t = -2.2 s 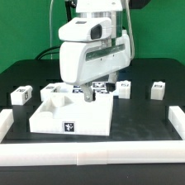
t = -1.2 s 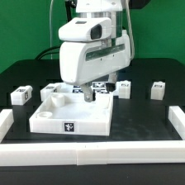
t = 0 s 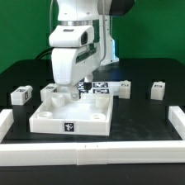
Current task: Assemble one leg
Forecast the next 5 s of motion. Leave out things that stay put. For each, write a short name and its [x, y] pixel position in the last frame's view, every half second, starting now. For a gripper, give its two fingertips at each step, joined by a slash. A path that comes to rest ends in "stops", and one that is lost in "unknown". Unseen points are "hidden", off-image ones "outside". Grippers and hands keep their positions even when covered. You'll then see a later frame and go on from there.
white square tabletop: [73, 114] [73, 114] [73, 114] [73, 114] [71, 113] [76, 116] [110, 119] [136, 122] [139, 123] [142, 127] [142, 127]
gripper: [77, 99]/[86, 90] [83, 97]/[88, 89] [82, 105]/[87, 96] [84, 102]/[86, 99] [84, 101]/[85, 100] [86, 102]/[86, 102] [121, 107]/[120, 106] [130, 108]/[129, 107] [133, 110]/[133, 109] [134, 112]/[134, 111] [136, 115]/[132, 108]

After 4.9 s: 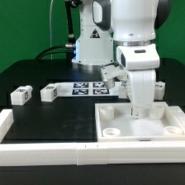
gripper: [136, 115]/[132, 108] [137, 117]/[131, 106] [138, 107]/[133, 97] [137, 91]/[135, 84] [123, 93]/[138, 86] [122, 90]/[149, 86] [140, 87]/[167, 86] [151, 86]/[177, 85] [141, 85]/[166, 85] [143, 81]/[167, 82] [145, 86]/[169, 88]

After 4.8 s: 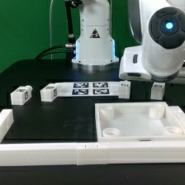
white table leg: [158, 91] [158, 91] [157, 89] [158, 83] [159, 76] [162, 71] [167, 67] [175, 67] [180, 71] [178, 78] [175, 90]
gripper: [146, 83]/[170, 84] [144, 87]/[168, 89] [149, 88]/[165, 89] [151, 88]/[162, 89] [153, 76]/[164, 77] [157, 67]/[168, 67] [159, 68]/[171, 68] [167, 68]/[180, 67] [174, 75]/outside [172, 82]/outside [168, 95]/[182, 92]

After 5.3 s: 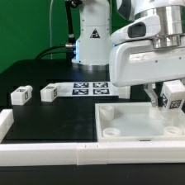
white square tabletop: [142, 127] [142, 127] [142, 127] [142, 127] [140, 127] [138, 126] stops
white table leg: [172, 101] [173, 100] [174, 103] [175, 105] [173, 108] [172, 111] stops
gripper: [161, 105]/[176, 103] [162, 105]/[177, 103] [162, 106]/[177, 104] [165, 110]/[180, 108] [162, 115]/[177, 113] [160, 117]/[175, 115] [153, 119]/[181, 115] [151, 119]/[183, 115] [154, 108]/outside [154, 114]/outside [158, 115]/outside

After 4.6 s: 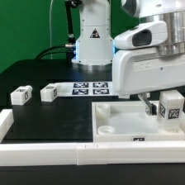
white square tabletop: [137, 126] [137, 126] [141, 126] [142, 127] [142, 127] stops
white table leg: [171, 112] [171, 112] [174, 112] [175, 112] [175, 113] [176, 113] stops
gripper: [156, 114]/outside [157, 116]/outside [166, 114]/[180, 111] [164, 113]/[180, 113] [166, 113]/[180, 116] [175, 111]/[183, 117] [170, 108]/outside [167, 110]/outside [161, 117]/outside [166, 117]/outside [168, 116]/[183, 116]

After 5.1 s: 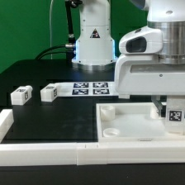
white square tabletop: [143, 128] [143, 128] [143, 129] [143, 129] [143, 129] [143, 129] [143, 129] [140, 129] [139, 129] [141, 128] [140, 128]
white table leg: [175, 114] [175, 115] [175, 115] [176, 115] [176, 115] [177, 115] [178, 116] [174, 116] [172, 116] [173, 117] [173, 117]
gripper: [167, 116]/[183, 116] [167, 115]/[180, 119] [171, 114]/[176, 120] [168, 110]/outside [164, 112]/outside [162, 116]/outside [169, 116]/[183, 116] [164, 116]/[181, 118] [169, 115]/[181, 121] [174, 114]/[182, 122] [166, 112]/outside

